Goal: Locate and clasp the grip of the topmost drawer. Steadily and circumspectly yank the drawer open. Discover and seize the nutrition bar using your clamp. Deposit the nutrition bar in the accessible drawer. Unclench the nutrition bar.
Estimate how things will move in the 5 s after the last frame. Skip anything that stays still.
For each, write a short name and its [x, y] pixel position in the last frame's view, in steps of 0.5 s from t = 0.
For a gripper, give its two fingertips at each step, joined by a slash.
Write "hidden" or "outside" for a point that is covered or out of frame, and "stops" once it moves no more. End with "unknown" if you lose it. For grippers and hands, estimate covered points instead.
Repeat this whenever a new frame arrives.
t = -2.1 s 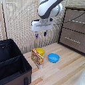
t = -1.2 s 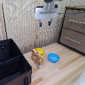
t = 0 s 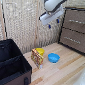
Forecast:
gripper: [58, 23]/[50, 27] [60, 22]/[54, 28] [61, 21]/[55, 27] [60, 20]/[55, 27] [64, 20]/[60, 27] [71, 19]/[67, 26] [76, 18]/[73, 26] [79, 19]/[76, 26] [80, 20]/[76, 27] [80, 21]/[78, 25] [80, 21]/[79, 22]

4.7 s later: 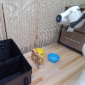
brown fabric drawer with silver handle: [75, 21] [75, 22] [73, 23] [71, 24] [71, 25] stops
gripper: [80, 21]/[79, 24] [78, 22]/[78, 23] [73, 23]/[73, 24] [68, 25]/[67, 27] [66, 27]/[65, 29] [66, 23]/[63, 30] [63, 21]/[59, 29] [61, 23]/[55, 30] [55, 27]/[49, 33] [49, 32]/[43, 37] [44, 38]/[38, 42]

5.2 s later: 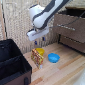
yellow nutrition bar box: [37, 59] [37, 59] [37, 59] [37, 59] [38, 54] [40, 47] [42, 40] [41, 28] [41, 16] [49, 9] [56, 1]
gripper: [44, 40]/[37, 43] [43, 46]/[35, 48] [41, 52]/[33, 53] [40, 55]/[33, 56] [38, 55]/[35, 56] [38, 48]/[36, 48] [41, 36]/[39, 36] [40, 25]/[38, 25] [40, 13]/[38, 13] outside outside

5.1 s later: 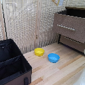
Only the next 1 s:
yellow nutrition bar box: [58, 0] [65, 0] [73, 0]

